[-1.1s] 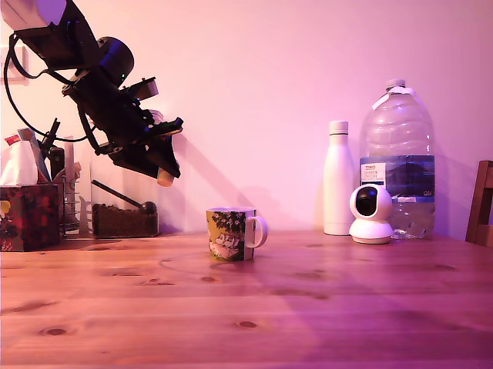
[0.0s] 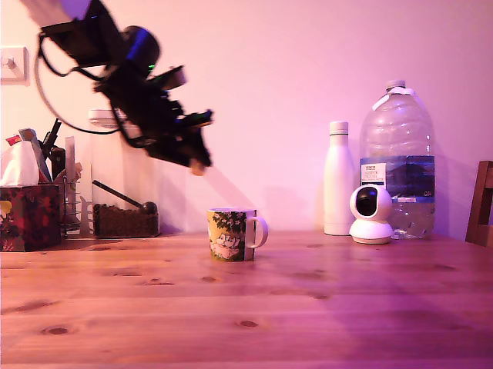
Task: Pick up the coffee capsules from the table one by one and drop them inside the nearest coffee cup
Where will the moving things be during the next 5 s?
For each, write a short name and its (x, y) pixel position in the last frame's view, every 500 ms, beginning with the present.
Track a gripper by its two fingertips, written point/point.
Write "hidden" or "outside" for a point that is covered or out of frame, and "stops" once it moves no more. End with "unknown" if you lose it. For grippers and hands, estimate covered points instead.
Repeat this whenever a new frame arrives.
light-colored coffee capsule: (198, 166) (224, 171) (215, 182) (217, 158) (220, 173) (223, 191) (226, 187) hidden hidden hidden hidden
gripper: (200, 167)/(211, 164) (225, 172)/(236, 170) (218, 184)/(229, 182) (219, 163)/(231, 161) (226, 189)/(237, 188) (224, 195)/(236, 194) (227, 189)/(241, 189) (219, 189)/(253, 188) (238, 187)/(252, 185) (243, 115)/(243, 115) (215, 103)/(215, 103)

